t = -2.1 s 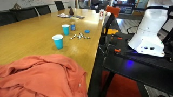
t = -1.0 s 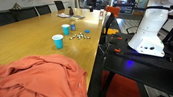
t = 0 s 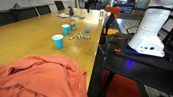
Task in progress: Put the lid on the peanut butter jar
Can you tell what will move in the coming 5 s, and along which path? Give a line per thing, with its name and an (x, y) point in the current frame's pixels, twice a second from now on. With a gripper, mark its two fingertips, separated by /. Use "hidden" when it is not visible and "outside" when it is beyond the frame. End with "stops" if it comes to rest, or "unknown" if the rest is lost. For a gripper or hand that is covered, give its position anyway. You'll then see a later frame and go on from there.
gripper: (94, 9)/(88, 12) (94, 14)/(88, 15) (91, 20)/(85, 20) (90, 23)/(84, 24) (90, 25)/(84, 25) (90, 28)/(84, 29) (90, 30)/(84, 30) (89, 31)/(84, 31) stops

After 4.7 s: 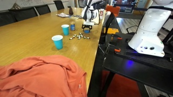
blue jar lid: (87, 31) (86, 31) (84, 26) (79, 20) (75, 18) (73, 19) (73, 20) (73, 21) stops
gripper: (89, 31)/(84, 31) (89, 31)/(84, 31) (87, 28)/(82, 27) (82, 20)/(77, 19) (77, 18)/(72, 17) (76, 21)/(71, 20) (76, 21)/(71, 20) (76, 22)/(71, 21) (75, 21)/(70, 20) stops

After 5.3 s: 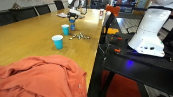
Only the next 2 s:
gripper: (74, 22)/(69, 21) (75, 22)/(70, 21) (75, 22)/(70, 21) (75, 20)/(69, 19) (77, 15)/(71, 14)

